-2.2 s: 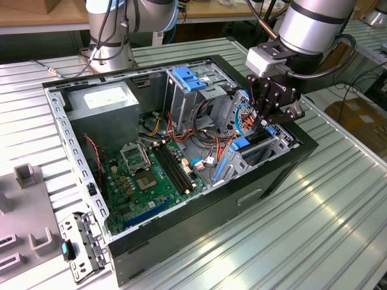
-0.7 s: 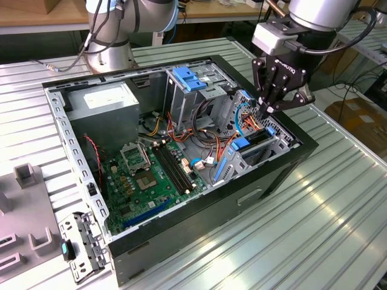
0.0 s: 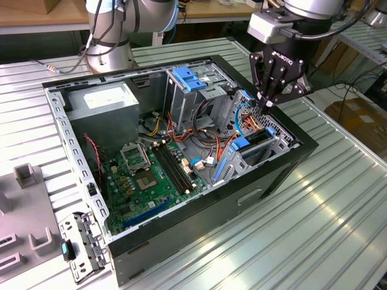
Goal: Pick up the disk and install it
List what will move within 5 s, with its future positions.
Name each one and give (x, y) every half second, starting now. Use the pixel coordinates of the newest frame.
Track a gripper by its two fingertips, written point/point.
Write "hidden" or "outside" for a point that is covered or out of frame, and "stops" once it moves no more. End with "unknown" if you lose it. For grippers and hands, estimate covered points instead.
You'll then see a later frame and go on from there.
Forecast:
gripper: (263, 113)/(263, 113) (262, 109)/(262, 109) (260, 106)/(261, 106) (258, 102)/(258, 102) (254, 98)/(254, 98) (248, 92)/(248, 92) (248, 92)/(248, 92) (257, 96)/(257, 97) (255, 99)/(256, 99) (250, 100)/(258, 104) (249, 105)/(257, 109)

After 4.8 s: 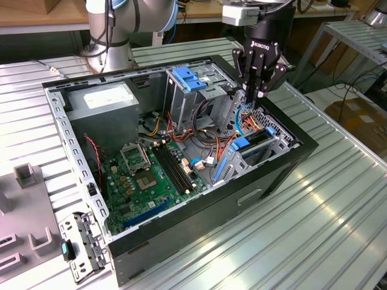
gripper: (250, 103)/(257, 107) (250, 107)/(256, 111) (252, 109)/(256, 111) (256, 112)/(261, 114) (255, 114)/(259, 116) (245, 109)/(247, 110) (241, 107)/(243, 108) (240, 106)/(242, 108) (242, 109)/(244, 110) stops

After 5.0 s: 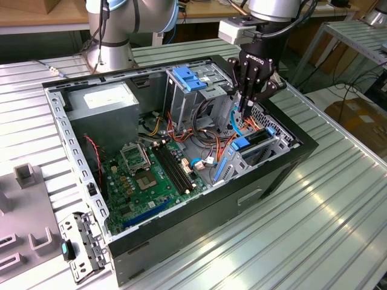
gripper: (244, 111)/(246, 112) (244, 111)/(246, 112) (243, 111)/(245, 113) (242, 111)/(244, 113) (242, 111)/(244, 113) (247, 116)/(248, 118) (250, 121)/(252, 123) stops

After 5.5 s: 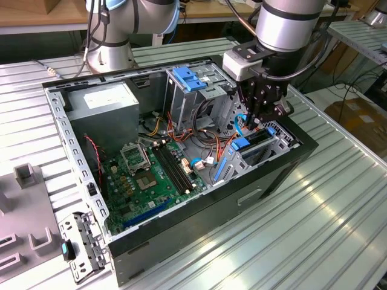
gripper: (251, 124)/(252, 126) (250, 124)/(252, 126) (250, 124)/(252, 126) (250, 124)/(252, 126) (251, 123)/(253, 125) (253, 125)/(255, 127) (254, 127)/(256, 129) (254, 128)/(256, 130) stops

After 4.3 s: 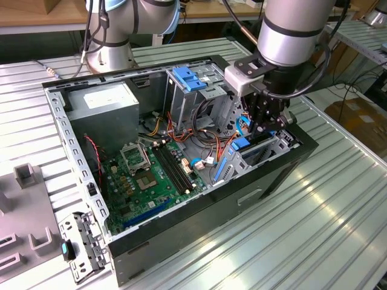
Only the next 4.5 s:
gripper: (254, 131)/(256, 133) (254, 131)/(256, 133) (254, 131)/(256, 133) (254, 131)/(256, 133) (253, 131)/(255, 133) (252, 132)/(254, 134) (251, 133)/(253, 135) (251, 130)/(255, 134) (254, 125)/(258, 129) (255, 123)/(259, 127)

